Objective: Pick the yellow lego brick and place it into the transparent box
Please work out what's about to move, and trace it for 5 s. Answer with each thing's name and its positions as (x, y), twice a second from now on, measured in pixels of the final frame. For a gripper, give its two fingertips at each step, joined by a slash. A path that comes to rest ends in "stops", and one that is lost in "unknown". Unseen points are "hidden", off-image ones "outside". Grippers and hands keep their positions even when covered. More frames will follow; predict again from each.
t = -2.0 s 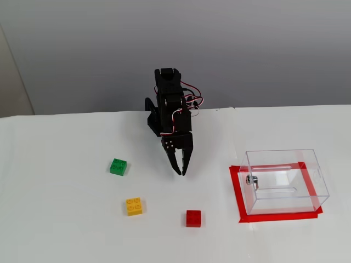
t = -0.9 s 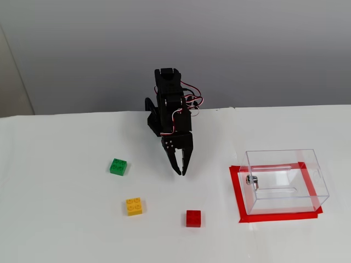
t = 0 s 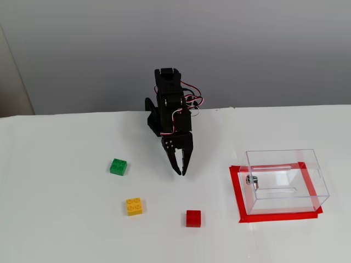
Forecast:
black robot gripper: (180, 175)/(184, 175) (180, 175)/(184, 175) (182, 172)/(185, 173) (184, 169)/(188, 169) (187, 167)/(191, 167) (191, 173)/(195, 173) (195, 179)/(199, 180) (178, 191)/(182, 191) (135, 186)/(139, 188) (124, 191)/(126, 194) (126, 198)/(127, 202)

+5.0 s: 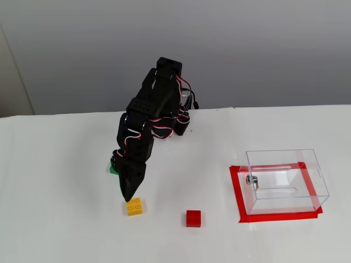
yellow lego brick: (134, 207) (134, 207) (134, 207) (134, 207) (134, 207) (134, 207) (134, 207) (134, 207) (135, 209) (135, 210) (135, 213)
black robot gripper: (126, 198)/(127, 202) (126, 197)/(126, 201) (125, 195)/(124, 199) (121, 199)/(119, 204) (122, 200)/(119, 209) (127, 202)/(123, 217) (132, 202)/(129, 219) (136, 202)/(133, 220) (136, 203)/(135, 219) (136, 204)/(135, 219) (133, 207)/(137, 221)

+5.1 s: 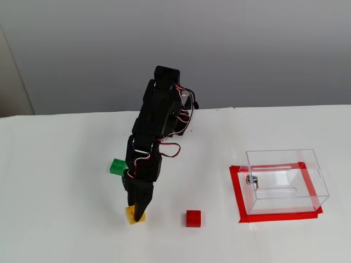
yellow lego brick: (135, 214) (166, 186) (207, 176) (249, 165) (290, 155) (295, 161) (292, 174) (282, 195) (273, 189) stops
black robot gripper: (132, 207)/(137, 221) (155, 182)/(174, 188) (197, 176)/(215, 175) (239, 169)/(256, 161) (282, 162)/(297, 148) (287, 168)/(301, 154) (289, 167)/(302, 153) (289, 167)/(302, 155) (291, 166)/(300, 158) (277, 164)/(283, 160) (240, 163)/(246, 161)

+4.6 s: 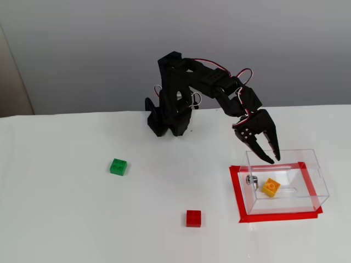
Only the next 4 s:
black robot gripper: (273, 163)/(279, 160) (231, 163)/(237, 162) (194, 164)/(201, 164) (178, 169)/(184, 169) (174, 165)/(180, 166) (173, 168)/(179, 168) (173, 172)/(179, 172) stops

